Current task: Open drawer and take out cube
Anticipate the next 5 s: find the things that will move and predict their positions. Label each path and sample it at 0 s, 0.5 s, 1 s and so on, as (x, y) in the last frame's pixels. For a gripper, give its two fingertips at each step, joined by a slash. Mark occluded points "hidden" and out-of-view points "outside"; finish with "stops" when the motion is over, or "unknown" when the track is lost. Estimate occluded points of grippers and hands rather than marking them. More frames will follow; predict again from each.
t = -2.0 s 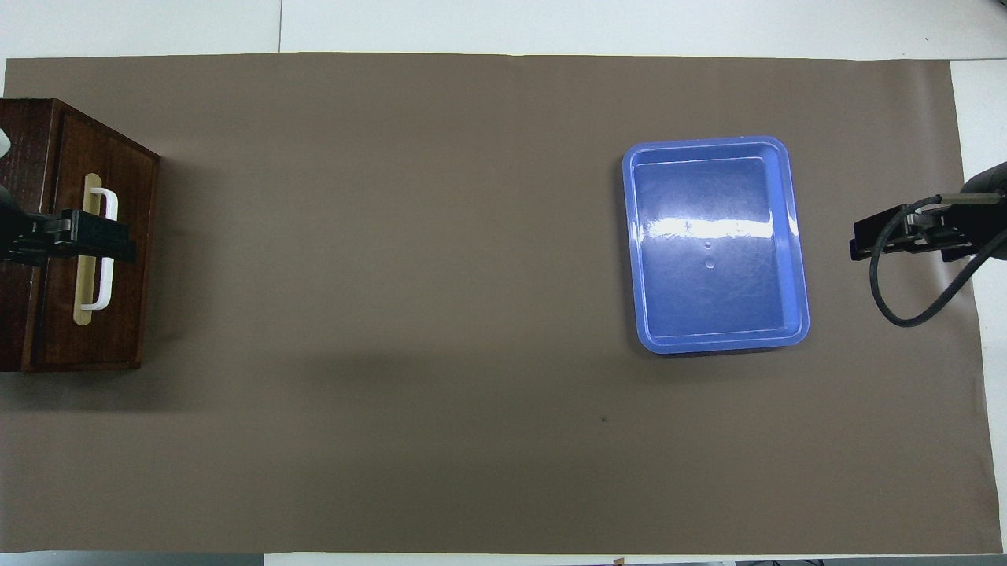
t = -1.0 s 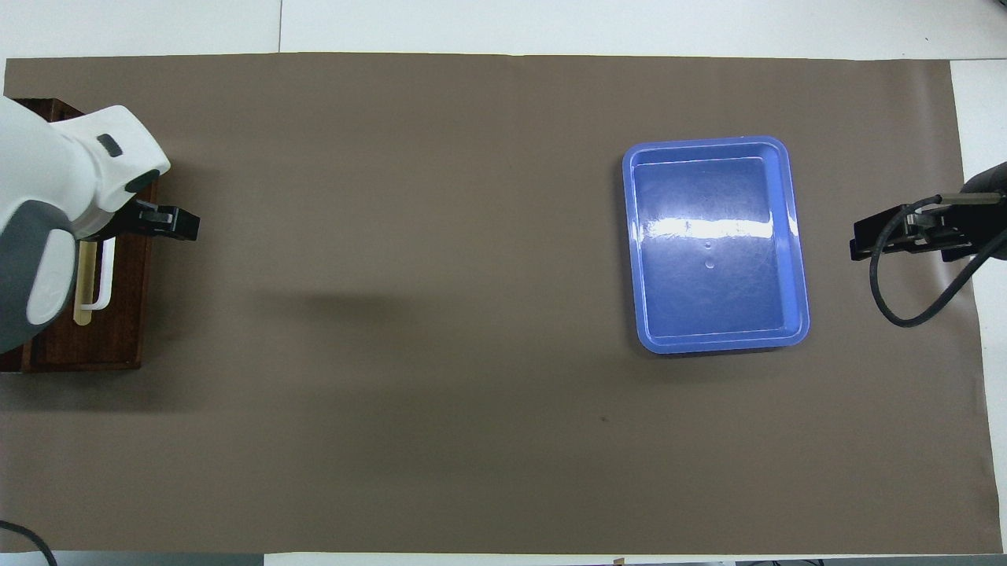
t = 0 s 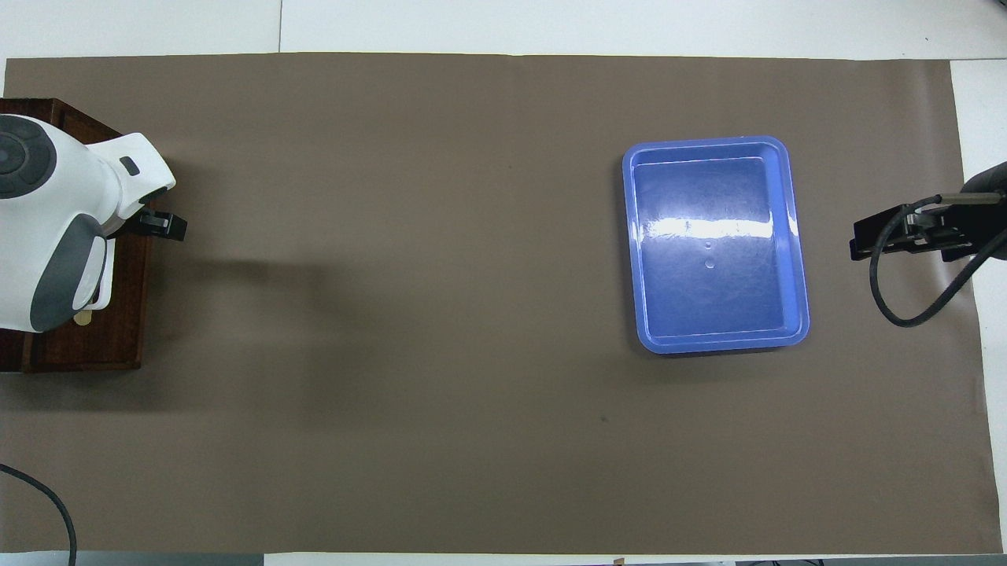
wooden drawer with white handle: (69, 239) (69, 239) (87, 239) (106, 239) (123, 239) stops
robot's left gripper: (172, 236)/(101, 221) (174, 241)/(104, 225) (229, 228)/(161, 220) (281, 221)/(216, 217) (289, 222)/(224, 219) (269, 193)/(196, 202) (156, 186)/(87, 229) (93, 187)/(67, 258) (116, 214)/(104, 280) (141, 230)/(134, 292) (147, 241)/(144, 287)
robot's right gripper: (943, 251)/(858, 250) (943, 251)/(858, 250) (981, 250)/(895, 243) (976, 228)/(895, 198) (901, 256)/(845, 195) (772, 223)/(745, 153) (680, 228)/(663, 161) (651, 246)/(636, 180) (647, 259)/(628, 193) (630, 239)/(624, 171) (590, 247)/(582, 182)

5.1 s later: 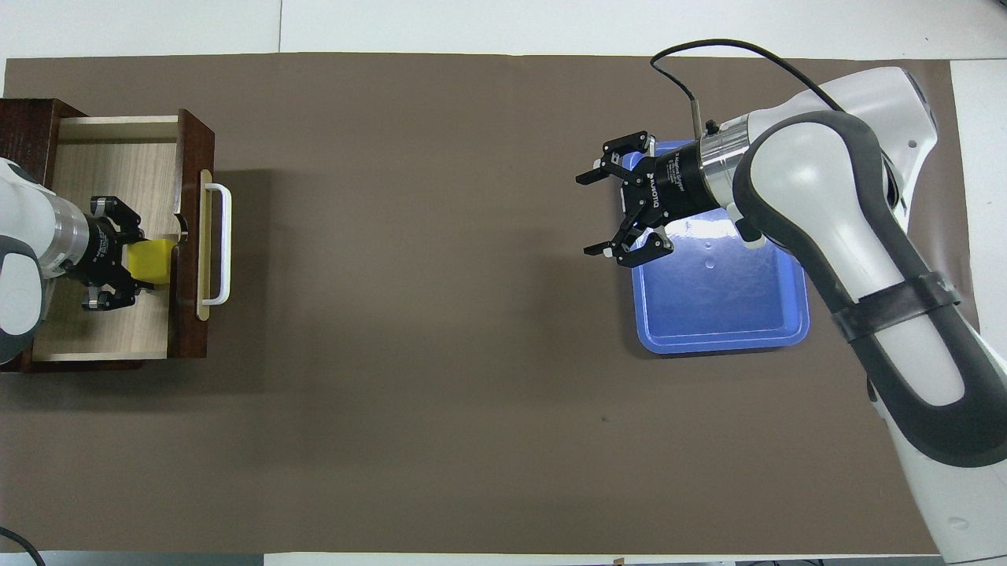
yellow cube: (149, 261) (134, 247) (146, 218) (290, 217) (392, 214) (437, 231) (446, 237) stops
robot's left gripper: (147, 244)/(145, 284) (129, 235)/(128, 273) (130, 206)/(129, 246) (275, 207)/(282, 245) (373, 201)/(383, 240) (414, 223)/(424, 258) (425, 226)/(435, 261) stops
robot's right gripper: (588, 248)/(580, 183) (592, 248)/(581, 183) (583, 246)/(571, 179) (582, 245)/(570, 179) (582, 244)/(571, 178) (567, 245)/(556, 179) (551, 248)/(542, 183) (547, 250)/(536, 185) (526, 240)/(506, 177) (496, 255)/(475, 195) (480, 252)/(460, 194)

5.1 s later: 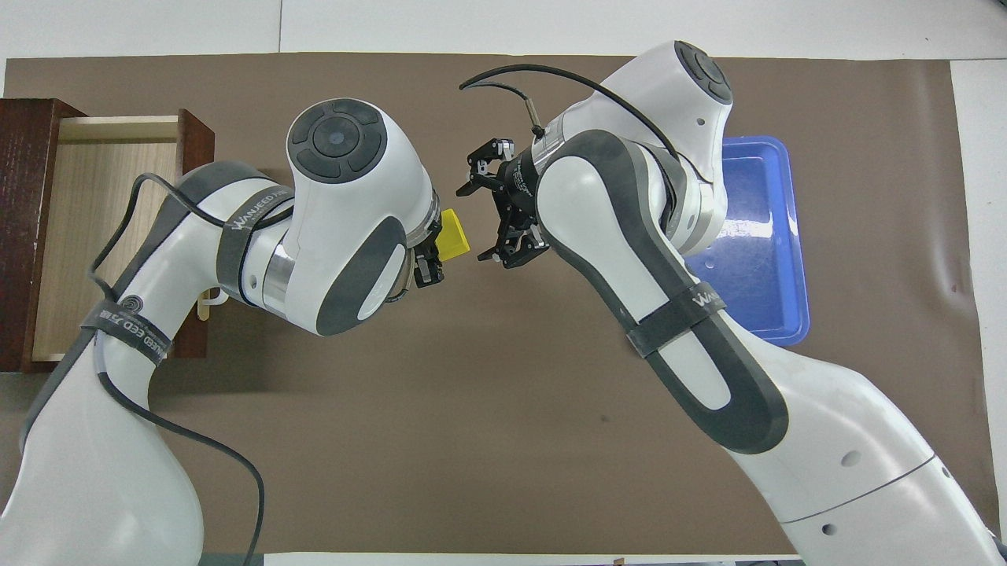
wooden drawer with white handle: (123, 239) (123, 239) (123, 239) (123, 239) (123, 239) (123, 239) (123, 239) (121, 238) (106, 237) (82, 237) (69, 237)
yellow cube: (445, 236) (445, 236) (445, 236) (445, 236) (446, 232) (488, 201) (600, 162) (673, 186) (675, 196) (676, 206) (675, 211)
robot's left gripper: (424, 226)/(433, 261) (423, 226)/(433, 261) (424, 226)/(433, 261) (423, 225)/(432, 260) (421, 219)/(433, 264) (372, 201)/(392, 261) (256, 187)/(270, 246) (207, 193)/(206, 253) (176, 192)/(169, 253) (93, 196)/(85, 258) (91, 198)/(75, 259)
robot's right gripper: (476, 251)/(455, 193) (463, 257)/(442, 200) (459, 257)/(440, 205) (454, 248)/(442, 212) (455, 242)/(444, 206) (501, 201)/(495, 164) (634, 171)/(631, 136) (680, 197)/(677, 164) (682, 210)/(680, 178) (681, 225)/(679, 188) (698, 226)/(692, 171)

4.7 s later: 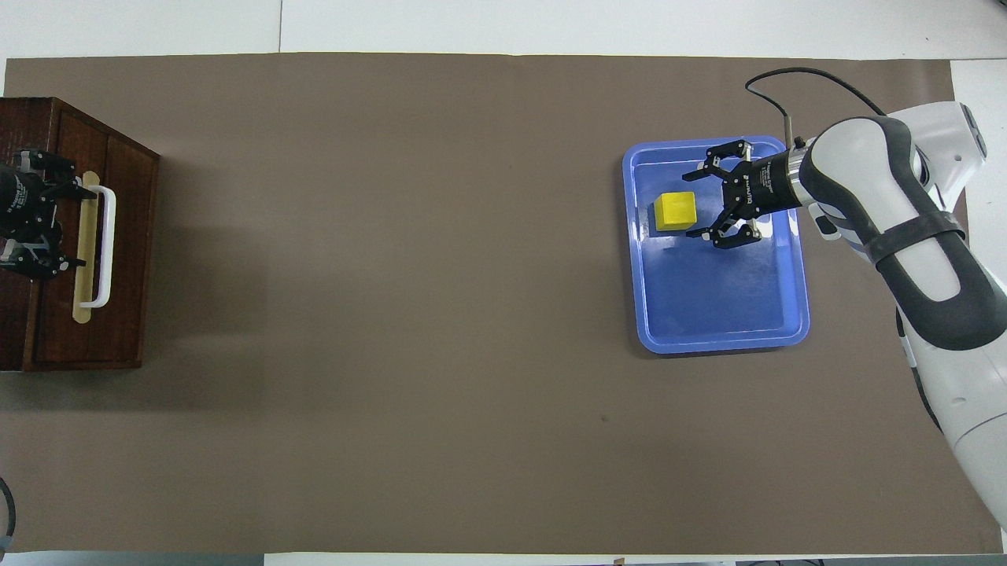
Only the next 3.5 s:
robot's left gripper: (85, 198)/(75, 259) (87, 197)/(66, 260) (132, 200)/(86, 258) (131, 255)/(53, 287) (133, 295)/(49, 311) (147, 299)/(64, 309) stops
robot's right gripper: (687, 232)/(683, 180) (732, 221)/(719, 157) (835, 247)/(785, 188) (913, 257)/(831, 242) (934, 251)/(850, 256) stops

